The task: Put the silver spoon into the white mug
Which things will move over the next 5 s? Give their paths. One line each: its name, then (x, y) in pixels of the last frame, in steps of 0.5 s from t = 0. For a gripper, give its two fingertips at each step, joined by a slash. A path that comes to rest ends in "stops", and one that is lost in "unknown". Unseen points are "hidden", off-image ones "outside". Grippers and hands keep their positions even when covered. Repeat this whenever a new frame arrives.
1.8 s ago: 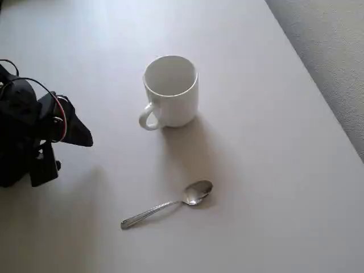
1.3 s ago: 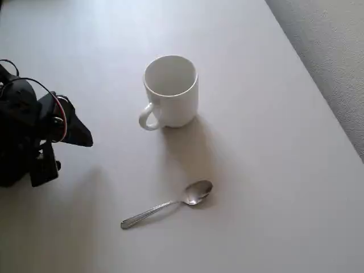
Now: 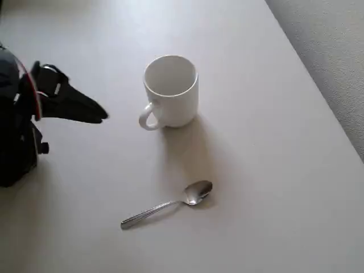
silver spoon: (175, 202) (175, 202) (175, 202) (175, 202) (172, 202) (168, 202) (168, 201) (167, 201) (171, 195) (179, 186) (183, 179)
gripper: (104, 124)/(110, 120) (146, 149)/(168, 164) (160, 183)/(181, 209) (162, 194)/(182, 222) (164, 202)/(177, 224) (167, 205)/(167, 205) (167, 204)/(167, 204) (168, 204)/(168, 204) (168, 204)/(168, 204) (167, 193)/(167, 193) (171, 177)/(171, 177)

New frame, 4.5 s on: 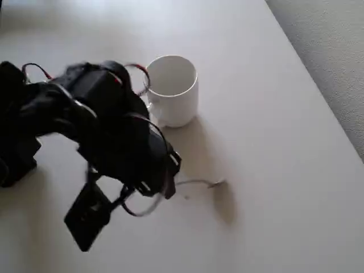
silver spoon: (179, 186) (183, 179) (187, 171) (191, 164) (189, 163) (186, 163) (186, 162) (187, 126) (164, 85) (158, 91) (161, 95)
gripper: (167, 193)/(167, 193) (171, 177)/(171, 177) (186, 161)/(204, 173) (184, 153)/(204, 166) (185, 154)/(207, 167) (188, 154)/(190, 155) (193, 161)/(195, 162) (191, 113)/(193, 113) (162, 74)/(164, 74) (161, 84)/(163, 84) (165, 91)/(165, 91)

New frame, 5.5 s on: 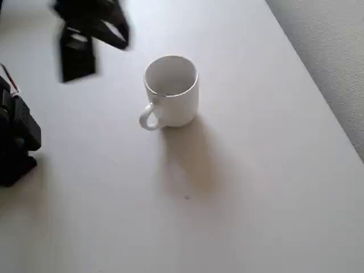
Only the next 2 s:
gripper: (126, 49)/(127, 48) (106, 117)/(106, 117) (97, 138)/(97, 138) stops

